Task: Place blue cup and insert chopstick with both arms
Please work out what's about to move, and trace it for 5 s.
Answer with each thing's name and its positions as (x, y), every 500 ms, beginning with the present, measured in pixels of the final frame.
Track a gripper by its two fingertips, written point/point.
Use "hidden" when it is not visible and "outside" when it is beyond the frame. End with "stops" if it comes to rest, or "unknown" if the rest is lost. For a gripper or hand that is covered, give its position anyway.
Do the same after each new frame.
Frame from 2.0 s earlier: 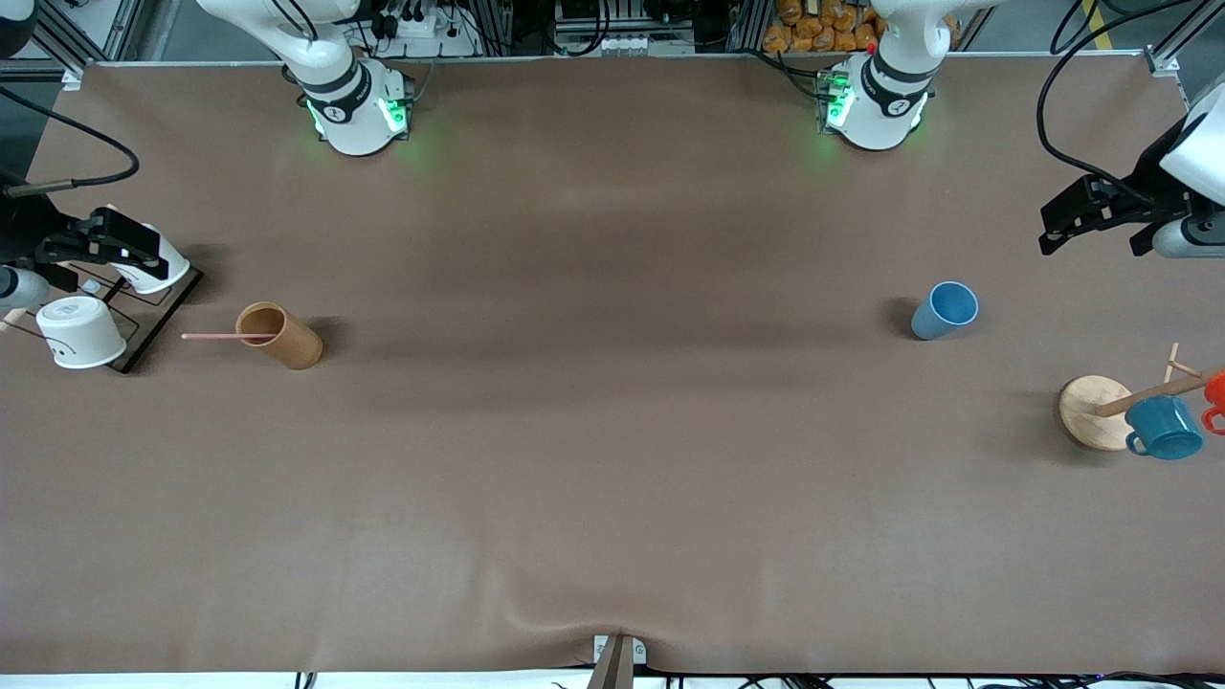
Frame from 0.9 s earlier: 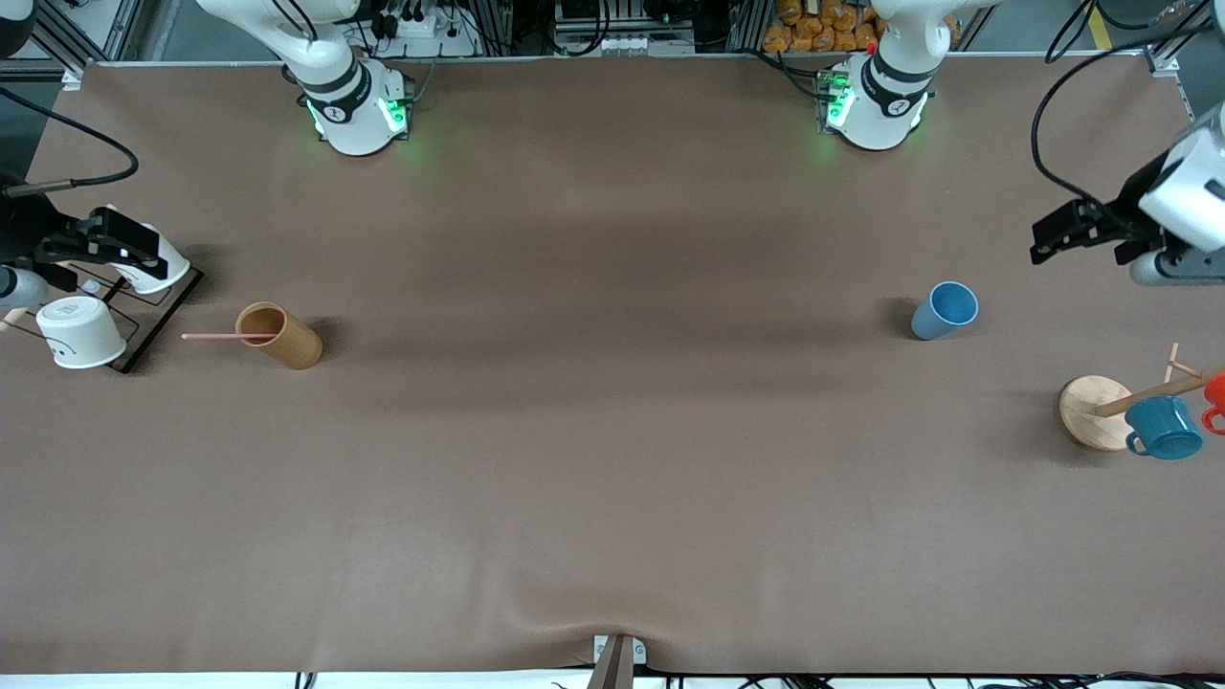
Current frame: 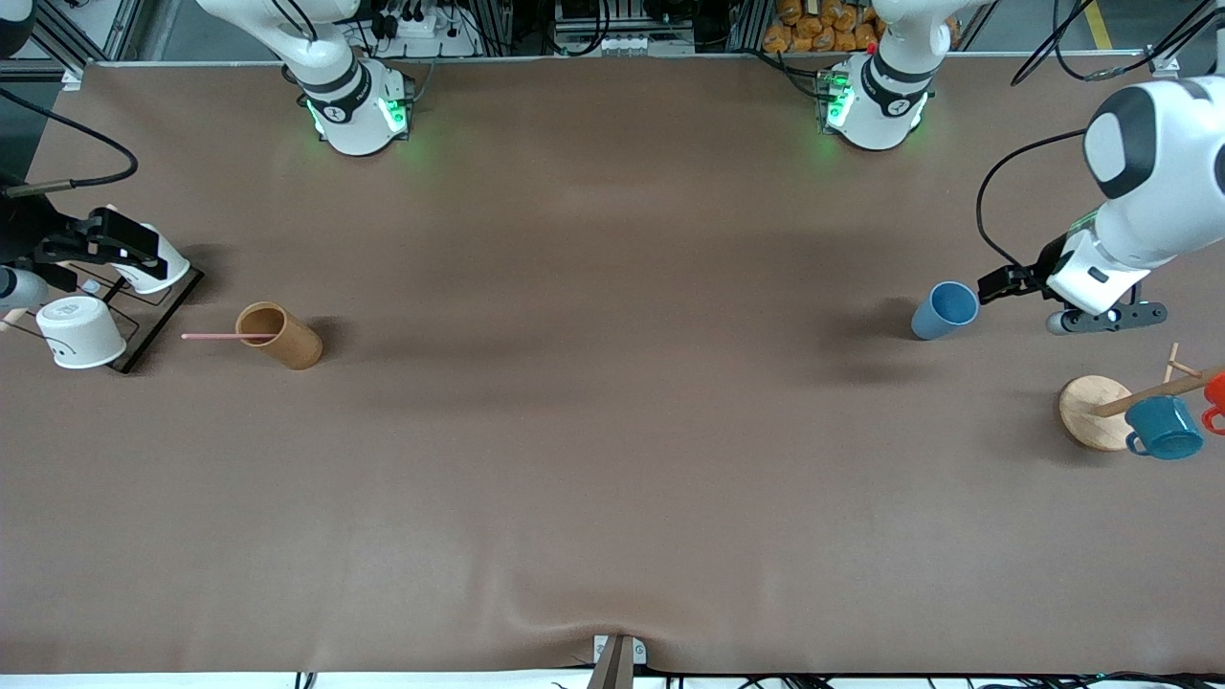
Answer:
blue cup: (944, 310) (944, 310) (944, 310) (944, 310) (943, 311) (941, 315) (918, 316) (807, 314) (679, 311) (636, 311) (611, 313)
robot's left gripper: (984, 299)/(1042, 293) (973, 306)/(1029, 301) (960, 311)/(1013, 307) (959, 313)/(1008, 308) (953, 317)/(985, 314) (964, 318)/(967, 317) (945, 317)/(948, 317) (828, 313)/(832, 312) (696, 304)/(699, 303) (626, 302)/(629, 301) (609, 300)/(612, 299)
robot's right gripper: (79, 283)/(163, 272) (78, 283)/(161, 272) (79, 285)/(162, 274) (115, 297)/(192, 285) (84, 308)/(152, 300) (104, 326)/(159, 316) (142, 339)/(190, 330) (160, 340)/(193, 334) (174, 342)/(199, 338) (182, 342)/(198, 339) (185, 342)/(197, 340)

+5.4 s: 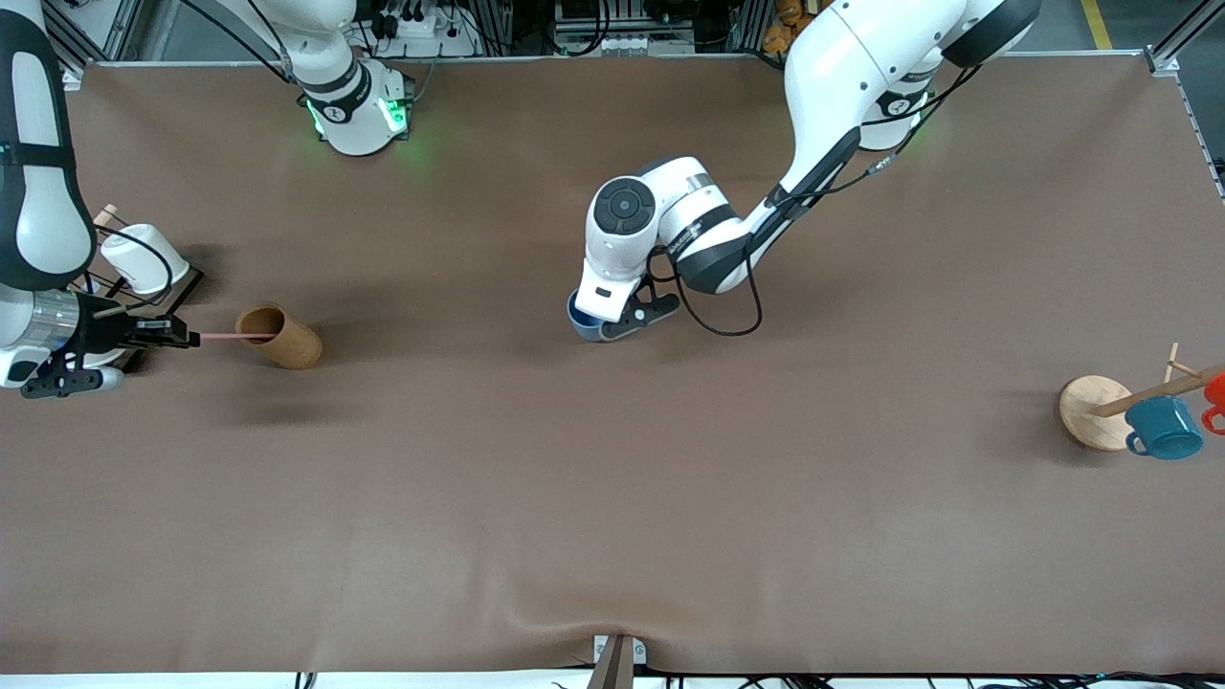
pink chopstick: (241, 337) (241, 337) (241, 331) (241, 328) (241, 324) (229, 317) (244, 294) (280, 272) (336, 261) (390, 260) (452, 263)
robot's left gripper: (609, 304)/(611, 303) (606, 311)/(621, 304) (590, 317)/(636, 296) (625, 315)/(679, 291) (710, 344)/(770, 321) (803, 355)/(867, 330) (877, 354)/(945, 328) (934, 338)/(1007, 313) (1020, 304)/(1105, 283) (1083, 285)/(1172, 277) (1088, 273)/(1176, 267)
robot's right gripper: (186, 341)/(197, 340) (188, 341)/(196, 340) (191, 340)/(197, 339) (192, 339)/(197, 338) (190, 336)/(196, 335) (176, 328)/(182, 327) (166, 300)/(173, 299) (227, 281)/(234, 282) (294, 261)/(301, 263) (338, 258)/(344, 261) (420, 244)/(425, 249)

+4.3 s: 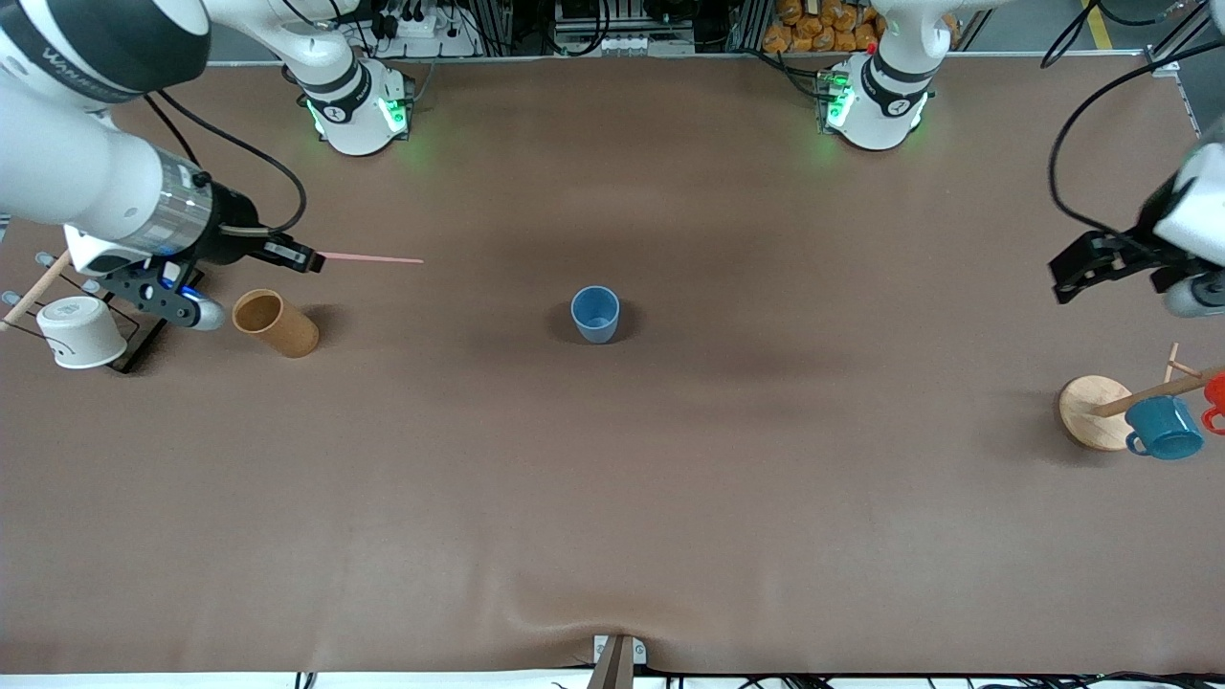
pink chopstick: (366, 258) (428, 262) (491, 266) (535, 275) (550, 289) (569, 289) (580, 299) (578, 315) stops
robot's left gripper: (1062, 297)/(1151, 285) (1088, 276)/(1177, 271) (1085, 269)/(1172, 263) (1080, 257)/(1168, 252) (1062, 247)/(1148, 245) (1035, 243)/(1115, 244) (1022, 231)/(1102, 233) stops
robot's right gripper: (314, 260)/(320, 263) (391, 247)/(397, 251) (459, 241)/(463, 246) (496, 267)/(500, 272) (500, 272)/(505, 277) (529, 272)/(534, 276) (546, 281)/(550, 285) (563, 289)/(572, 298) (545, 276)/(582, 312) (516, 283)/(555, 326) (460, 292)/(503, 336)

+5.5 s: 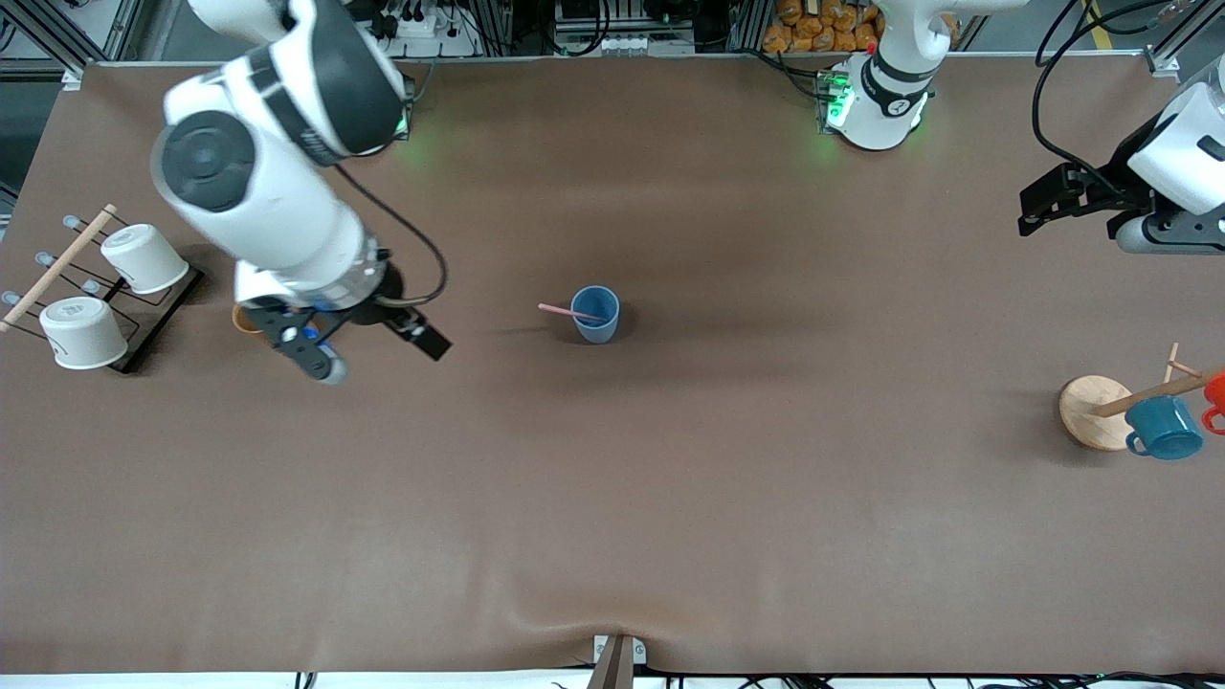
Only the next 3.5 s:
robot's right gripper: (391, 309)/(440, 349) (287, 318)/(341, 350) (216, 321)/(279, 337) (154, 272)/(228, 277) (144, 209)/(224, 213) (102, 203)/(183, 206) (81, 206)/(163, 208) (64, 209)/(146, 209)

